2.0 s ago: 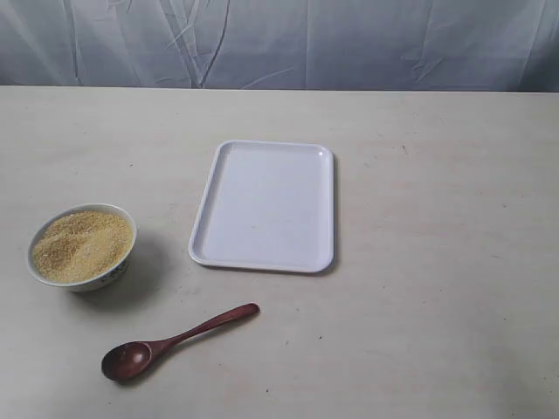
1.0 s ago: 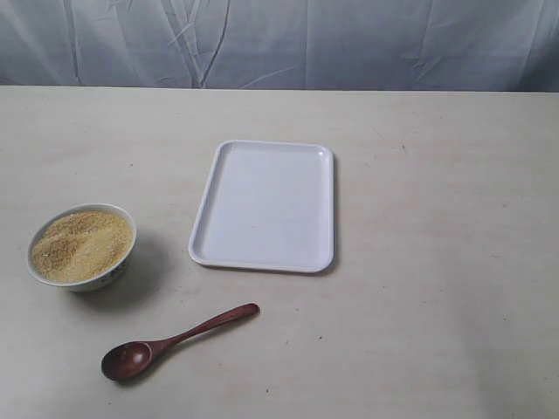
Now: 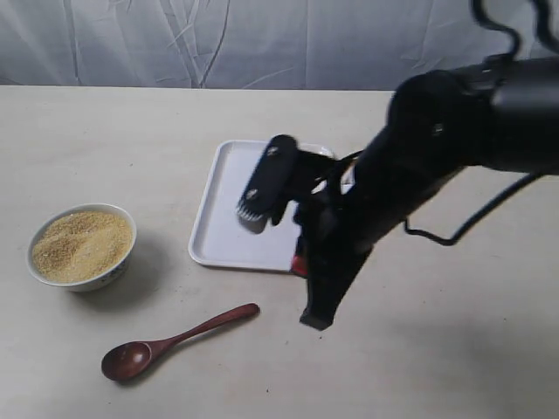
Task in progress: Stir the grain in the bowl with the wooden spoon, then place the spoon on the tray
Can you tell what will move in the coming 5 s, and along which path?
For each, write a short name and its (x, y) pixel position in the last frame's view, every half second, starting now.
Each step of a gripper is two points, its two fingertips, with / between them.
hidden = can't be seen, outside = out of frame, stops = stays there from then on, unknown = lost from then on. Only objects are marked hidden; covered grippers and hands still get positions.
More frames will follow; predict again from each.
dark red wooden spoon: (175, 341) (175, 341) (175, 341) (151, 310) (134, 216) (125, 221) (123, 233) stops
robot's right gripper: (298, 267)/(298, 267) (209, 337)/(202, 295) (211, 347)/(202, 310) (201, 323)/(198, 310) (155, 203)/(155, 189) (156, 218)/(154, 206) (159, 236)/(153, 210) (132, 210)/(142, 167) (116, 242)/(161, 234) (118, 245)/(158, 255) (150, 224)/(196, 201)

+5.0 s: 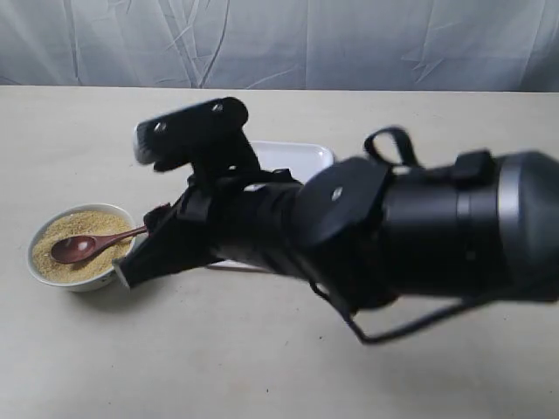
dark red wooden spoon: (121, 236) (121, 237) (121, 236) (121, 236) (121, 236) (121, 236) (115, 235) (105, 205) (93, 158) (99, 174) (106, 187)
robot's right gripper: (150, 224)/(196, 201) (167, 221)/(212, 226) (155, 216)/(179, 243) (152, 215)/(173, 243) (156, 212)/(176, 240) (157, 204)/(176, 231) (165, 211)/(171, 219) (161, 176)/(164, 181) (135, 122)/(141, 127) (107, 136)/(115, 137) (115, 129)/(123, 130)

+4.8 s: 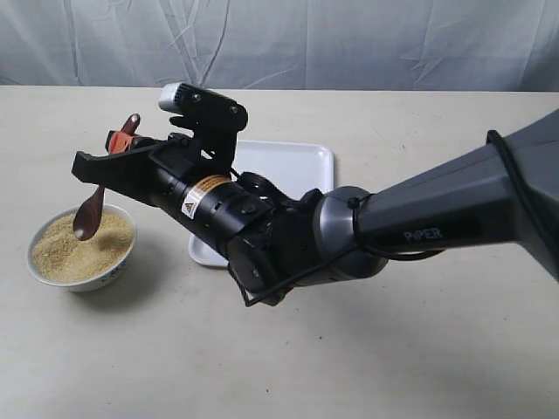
dark red wooden spoon: (102, 183) (110, 193) (119, 203) (121, 199) (116, 204) (105, 198) (109, 188) (112, 203) (99, 190) (102, 168) (223, 177)
robot's right gripper: (115, 140)/(123, 141) (118, 154)/(127, 153) (122, 169)/(130, 169) (109, 131)/(118, 131) (120, 167)/(128, 166) (99, 160)/(108, 159) (109, 165)/(118, 162) (101, 184)/(109, 183) (80, 143)/(90, 140) (110, 132)/(119, 134) (274, 135)/(280, 138)

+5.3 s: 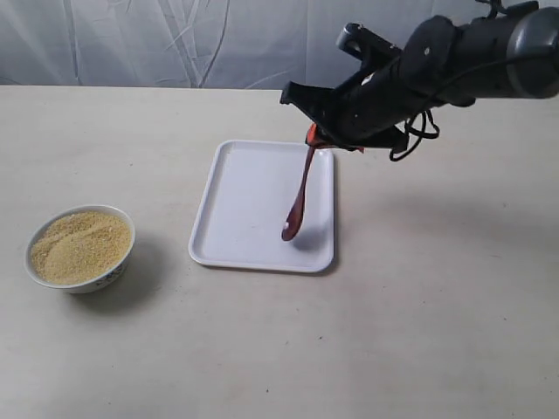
dark red wooden spoon: (302, 187) (266, 196) (272, 206) (275, 210) stops
robot's right gripper: (308, 139)/(314, 142) (264, 154)/(269, 156) (264, 157)/(279, 163) (268, 137)/(287, 143) (336, 153)/(337, 153) (458, 156)/(458, 156) outside outside outside outside outside

